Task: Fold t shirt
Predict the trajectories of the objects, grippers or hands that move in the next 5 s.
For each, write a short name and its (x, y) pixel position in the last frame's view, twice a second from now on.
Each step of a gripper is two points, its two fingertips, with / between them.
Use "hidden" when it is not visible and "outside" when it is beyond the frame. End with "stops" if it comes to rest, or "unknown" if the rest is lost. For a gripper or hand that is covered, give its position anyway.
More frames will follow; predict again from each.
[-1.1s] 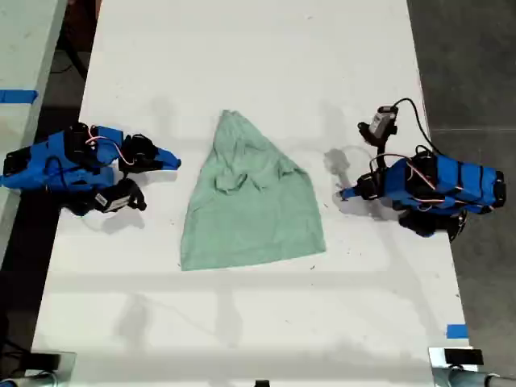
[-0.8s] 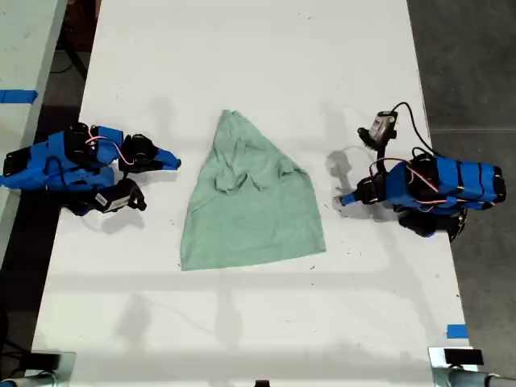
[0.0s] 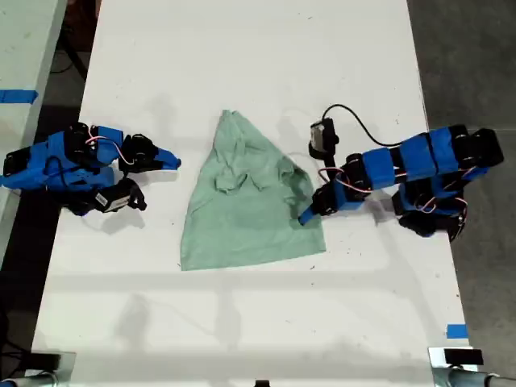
green cloth: (248, 205) (248, 205) (262, 207) (252, 208) stops
robot's right gripper: (319, 212)/(339, 207) (317, 218)/(330, 215) (320, 215)/(322, 214) (278, 214)/(280, 213) (259, 230)/(269, 224) (310, 196)/(315, 195) (342, 200)/(344, 200) stops

